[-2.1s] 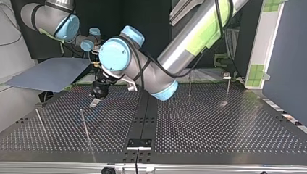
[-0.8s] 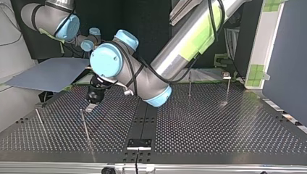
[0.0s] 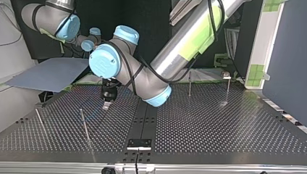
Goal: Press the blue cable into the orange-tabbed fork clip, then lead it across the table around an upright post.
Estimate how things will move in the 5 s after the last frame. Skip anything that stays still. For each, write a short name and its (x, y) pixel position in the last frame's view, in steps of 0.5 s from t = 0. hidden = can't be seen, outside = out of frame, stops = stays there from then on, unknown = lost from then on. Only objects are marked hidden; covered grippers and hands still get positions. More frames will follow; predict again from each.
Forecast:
blue cable: (90, 105) (90, 105) (89, 105) (90, 105) (91, 106) (93, 107) (95, 107) (98, 105) (101, 104) (103, 103) (106, 101)
robot's left gripper: (105, 103) (103, 103) (89, 105) (93, 104) (95, 109) (108, 110) (122, 112) (133, 103) (146, 97) (157, 94) (162, 85)

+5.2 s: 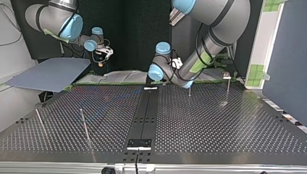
blue cable: (106, 101) (107, 101) (108, 101) (110, 102) (113, 104) (112, 104) (112, 102) (112, 102) (113, 103) (115, 104) (116, 103)
robot's left gripper: (163, 82) (166, 83) (165, 82) (171, 80) (174, 74) (177, 68) (176, 66) (175, 67) (183, 68) (186, 65) (192, 66)
robot's right gripper: (102, 64) (102, 63) (103, 63) (102, 64) (102, 64) (99, 65) (100, 66) (98, 70) (95, 72) stops

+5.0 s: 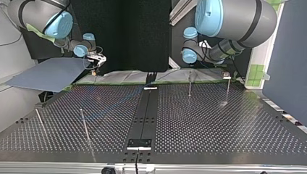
robot's left gripper: (192, 66) (195, 69) (195, 69) (196, 70) (196, 74) stops

